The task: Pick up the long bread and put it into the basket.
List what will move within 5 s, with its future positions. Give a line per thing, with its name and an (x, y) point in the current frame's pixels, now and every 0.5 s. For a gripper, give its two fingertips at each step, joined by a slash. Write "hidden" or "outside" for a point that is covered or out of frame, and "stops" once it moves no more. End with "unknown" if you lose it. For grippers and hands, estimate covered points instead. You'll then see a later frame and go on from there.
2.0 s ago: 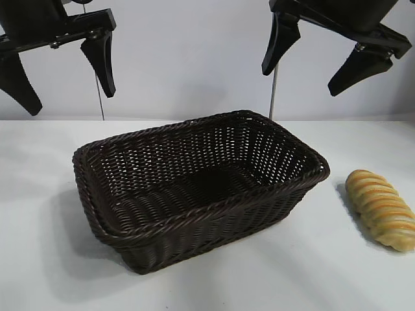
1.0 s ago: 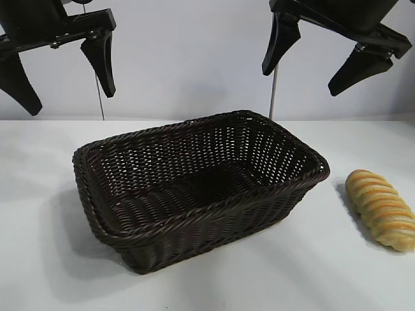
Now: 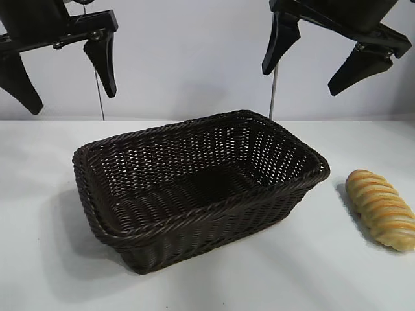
dark wicker basket: (200, 190) (200, 190) (200, 190) (203, 193) (201, 188) (186, 159) (196, 152) (198, 169) (197, 173) stops
left gripper: (36, 114)/(112, 97) (38, 175)/(117, 160) (60, 217)/(131, 193) (84, 219)/(116, 211) (81, 192)/(104, 199) (72, 148)/(97, 159) (89, 140)/(112, 152) (84, 148)/(116, 154) (58, 127)/(117, 117) (36, 112)/(109, 98) (27, 108)/(102, 95)

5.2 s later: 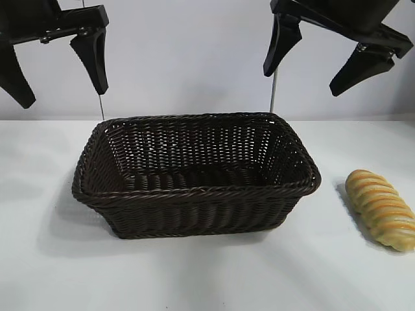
long ridged bread: (381, 210) (381, 210) (381, 210) (381, 210) (381, 210) (379, 192) (374, 151) (368, 110) (276, 108) (218, 139) (204, 167)
right gripper: (267, 76)/(335, 96) (280, 85)/(350, 99) (333, 109)/(389, 114) (374, 146)/(414, 149) (366, 186)/(414, 191) (368, 187)/(410, 191) (368, 145)/(398, 146) (367, 104)/(387, 101) (280, 106)/(294, 99) (225, 140)/(239, 131) (205, 157)/(230, 143)

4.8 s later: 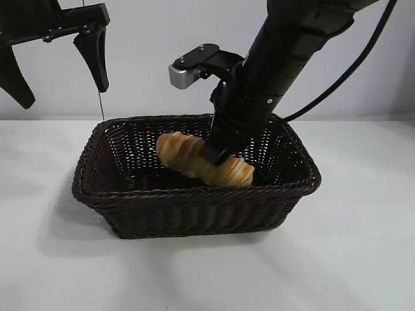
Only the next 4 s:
long ridged bread: (205, 162) (202, 172) (201, 177) stops
right gripper: (211, 163)/(226, 154) (199, 151)/(236, 132) (238, 125)/(295, 112) (274, 110)/(342, 110) (283, 111)/(355, 119) (292, 112)/(368, 129) (286, 106)/(362, 129) (276, 99)/(350, 127) (268, 94)/(341, 126)

